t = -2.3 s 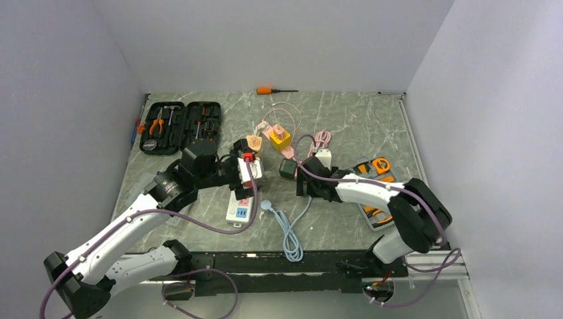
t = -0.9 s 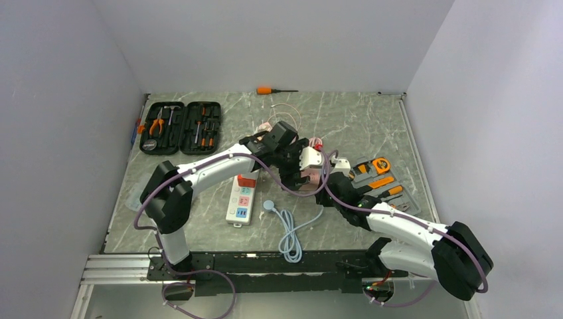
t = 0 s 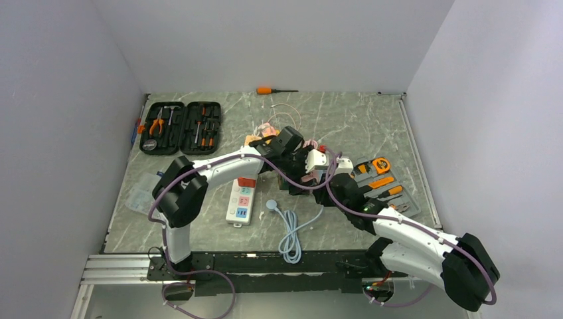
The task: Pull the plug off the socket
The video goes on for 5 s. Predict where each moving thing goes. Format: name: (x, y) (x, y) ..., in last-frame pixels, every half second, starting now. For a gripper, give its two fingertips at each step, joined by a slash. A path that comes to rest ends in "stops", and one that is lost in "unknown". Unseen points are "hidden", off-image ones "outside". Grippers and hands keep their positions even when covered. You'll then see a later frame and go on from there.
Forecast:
dark green cube plug adapter: (287, 182) hidden hidden hidden (273, 185) (277, 189) stops
pink cube socket: (305, 180) hidden hidden hidden (291, 184) (295, 187) stops
light blue power strip: (323, 178) (319, 177) (315, 177) (318, 175) (328, 172) (327, 174) (323, 171) (320, 168) (320, 166) stops
coiled light blue cord: (289, 234) (288, 234) (288, 234) (290, 233) (293, 232) (292, 234) (296, 233) (299, 233) (301, 232) (305, 230) (305, 230)
pink power strip with yellow cube: (275, 139) (276, 139) (277, 139) (280, 140) (284, 141) (281, 143) (279, 147) stops
robot's left gripper: (308, 171)/(309, 194) (306, 172)/(307, 187) (300, 167)/(301, 183) (287, 168)/(287, 184) (292, 178)/(291, 193) (299, 177)/(298, 199) (305, 142)/(308, 163) (308, 150)/(307, 172) (309, 158)/(310, 168) (310, 155)/(311, 161) (307, 153)/(308, 160)
robot's right gripper: (314, 190)/(320, 190) (314, 190)/(320, 190) (309, 186)/(315, 186) (319, 186)/(325, 187) (322, 191)/(328, 192) (321, 194)/(328, 195) (319, 192)/(326, 192) (318, 186)/(324, 186) (318, 186)/(324, 186) (312, 179)/(329, 180) (312, 165)/(330, 168)

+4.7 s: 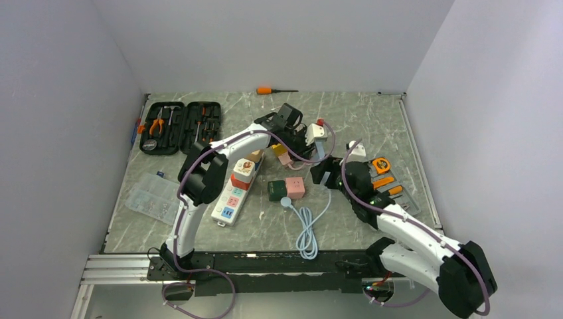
light blue power strip: (322, 160) (322, 166) (317, 164) (330, 166) (325, 165) (318, 164) (317, 164) (312, 161) (326, 168) (334, 169) (334, 167)
pink power strip with yellow cube: (280, 151) (276, 149) (273, 147) (281, 144) (277, 144) (270, 144) (270, 143) (265, 141) (264, 140) (270, 141) (270, 140)
coiled pink cord: (304, 155) (302, 153) (300, 152) (312, 148) (307, 147) (305, 145) (302, 145) (295, 145) (293, 144) (297, 144) (298, 142)
robot's left gripper: (308, 154)/(309, 160) (306, 152)/(307, 159) (303, 150)/(304, 157) (306, 148)/(306, 148) (308, 138)/(307, 159) (310, 143)/(308, 161) (310, 149)/(309, 153) (303, 149)/(302, 153) (305, 149)/(304, 153) (307, 144)/(307, 147) (309, 142)/(309, 146)
robot's right gripper: (312, 168)/(331, 171) (305, 166)/(320, 167) (309, 163)/(315, 163) (325, 166)/(330, 169) (317, 162)/(322, 164) (310, 159)/(314, 159) (312, 159)/(316, 159) (306, 158)/(311, 159) (320, 162)/(324, 164) (327, 168)/(331, 171) (329, 165)/(334, 168)

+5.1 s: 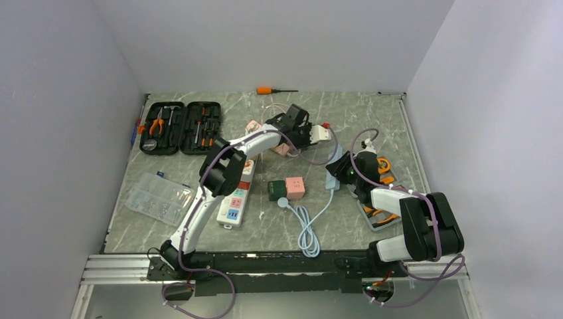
light blue power strip: (334, 167) (326, 169) (324, 171) (324, 172) (325, 172) (325, 172) (325, 171) (327, 166) (346, 161) hidden hidden
coiled light blue cord: (306, 228) (306, 229) (306, 229) (322, 228) (342, 226) (362, 224) (362, 221) (361, 219) (367, 216) stops
grey tray of orange tools: (379, 193) (379, 193) (381, 190) (382, 190) (381, 191) (381, 192) (383, 191) (384, 191) (393, 189) stops
robot's left gripper: (308, 141)/(308, 146) (300, 130)/(303, 152) (271, 129)/(280, 153) (234, 154)/(246, 174) (229, 151)/(241, 172) (229, 157)/(240, 178) (227, 157)/(238, 179) (228, 156)/(239, 177) (229, 154)/(239, 175) (227, 157)/(236, 180) (218, 161)/(225, 188)
robot's right gripper: (327, 167)/(332, 169) (322, 164)/(334, 171) (302, 172)/(310, 172) (285, 212)/(286, 211) (320, 206)/(321, 206) (346, 203)/(346, 203) (336, 177)/(339, 180) (322, 180)/(324, 182) (350, 178)/(352, 180) (308, 157)/(320, 161) (288, 163)/(300, 165)

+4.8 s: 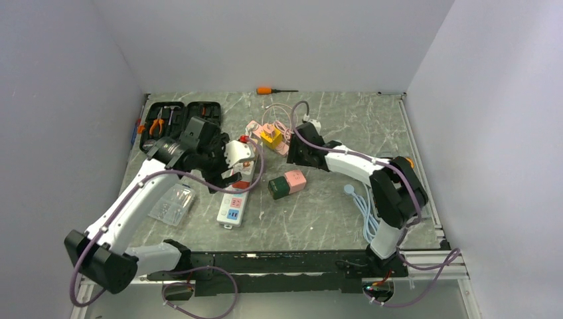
dark green cube plug adapter: (279, 187) (279, 193) (279, 194) (279, 194) (279, 192) (280, 190) (275, 191) (268, 193) (269, 190) (271, 186) (270, 183)
pink cube socket: (296, 181) (295, 197) (294, 202) (293, 204) (290, 205) (291, 204) (284, 206) (279, 208) (279, 205) (281, 201) (280, 199)
robot's left gripper: (220, 159)/(228, 185) (218, 159)/(225, 187) (224, 157)/(228, 186) (225, 156)/(229, 185) (229, 157)/(232, 187) (250, 181)/(242, 211) (273, 191)/(260, 209) (277, 188)/(264, 204) (275, 188)/(267, 198) (276, 182)/(268, 192) (275, 179)/(267, 188)
robot's right gripper: (289, 159)/(301, 160) (295, 181)/(307, 181) (294, 180)/(317, 180) (282, 199)/(304, 190) (280, 211)/(300, 200) (284, 209)/(298, 202) (280, 211)/(293, 204) (275, 215)/(286, 206) (276, 212)/(287, 203) (279, 207)/(290, 198) (278, 206)/(290, 197)

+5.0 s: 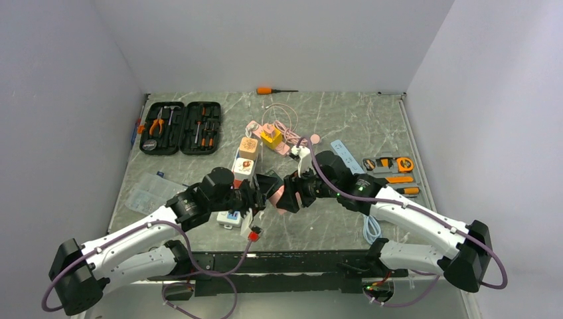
dark green cube plug adapter: (270, 183) (272, 183) (236, 150) (238, 148) (253, 161) (279, 185) hidden hidden hidden hidden (319, 215)
pink cube socket: (280, 198) (281, 198) (304, 225) (321, 205) (330, 193) (333, 190) stops
robot's left gripper: (275, 179)/(267, 188) (276, 178)/(269, 187) (244, 148)/(236, 158) (243, 149)/(235, 160) (251, 149)/(244, 158) (284, 183)/(274, 192) (322, 198)/(310, 208) (332, 207)/(314, 225) (325, 195)/(310, 219) (258, 126)/(264, 152) (245, 112)/(259, 130)
robot's right gripper: (279, 206)/(290, 197) (280, 206)/(292, 197) (300, 228)/(313, 219) (308, 213)/(324, 209) (324, 192)/(340, 194) (321, 182)/(345, 187) (332, 153)/(356, 163) (337, 156)/(362, 165) (339, 156)/(364, 166) (327, 148)/(351, 156) (307, 131)/(328, 137)

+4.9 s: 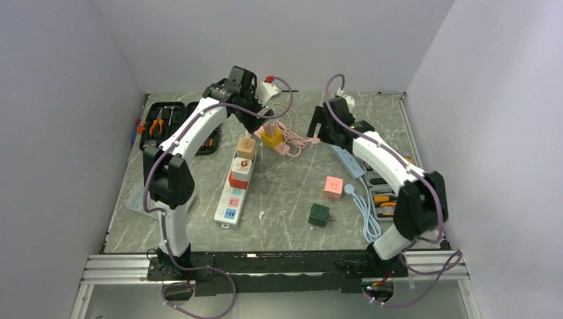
white power strip with cube adapters: (237, 188) (235, 189) (233, 197) stops
pink power strip with yellow cube: (271, 137) (271, 139) (271, 143) (270, 146) (270, 146) (269, 152) (269, 152) (270, 153) (271, 153) (270, 156) (268, 159)
coiled pink cord: (295, 137) (293, 137) (293, 137) (296, 139) (296, 140) (305, 155) (307, 161) (309, 161) (310, 160) (307, 163) (305, 165)
robot's left gripper: (245, 110)/(259, 129) (238, 119)/(251, 135) (236, 127)/(245, 142) (231, 124)/(243, 142) (236, 140)/(248, 154) (238, 145)/(248, 157) (244, 146)/(246, 149) (245, 145)/(248, 149) (244, 142)/(250, 149) (249, 146)/(250, 148) (259, 136)/(259, 139)
robot's right gripper: (311, 133)/(333, 139) (299, 136)/(313, 140) (300, 153)/(308, 155) (300, 128)/(311, 130) (302, 141)/(311, 143) (307, 166)/(312, 167) (308, 158)/(315, 160) (319, 140)/(326, 142) (317, 141)/(325, 144) (316, 135)/(324, 138) (302, 113)/(310, 114)

